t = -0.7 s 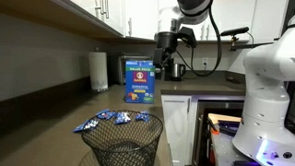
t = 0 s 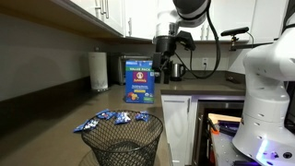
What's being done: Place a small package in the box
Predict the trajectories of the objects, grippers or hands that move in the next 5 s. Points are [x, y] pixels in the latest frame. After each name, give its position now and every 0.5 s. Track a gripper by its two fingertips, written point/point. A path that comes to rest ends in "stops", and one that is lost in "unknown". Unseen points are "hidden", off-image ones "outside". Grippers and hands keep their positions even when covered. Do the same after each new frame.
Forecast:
small blue snack packet: [142, 116] [142, 116] [142, 116] [142, 116] [141, 116] [142, 116] [142, 116] [144, 117] [147, 116] [149, 105] [147, 83]
gripper: [166, 84]/[158, 83] [159, 96]/[152, 101] [148, 97]/[143, 105] [142, 102]/[137, 111] [139, 108]/[134, 116] [138, 109]/[132, 115] [142, 110]/[135, 117] [148, 118]/[143, 124] [151, 120]/[149, 122] [153, 109]/[152, 110] [150, 87]/[148, 87]

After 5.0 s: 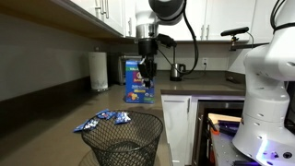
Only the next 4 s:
small blue snack packet: [147, 83] [145, 66] [142, 57] [139, 50] [143, 51] [145, 53] [148, 56] hidden hidden
gripper: [150, 87]/[148, 87] [146, 69]/[144, 69] [142, 56]/[139, 56] [141, 54]/[139, 54] [144, 55]/[141, 55] [147, 55]/[144, 55] [149, 55]/[147, 55] [153, 54]/[145, 55] [152, 53]/[138, 54]

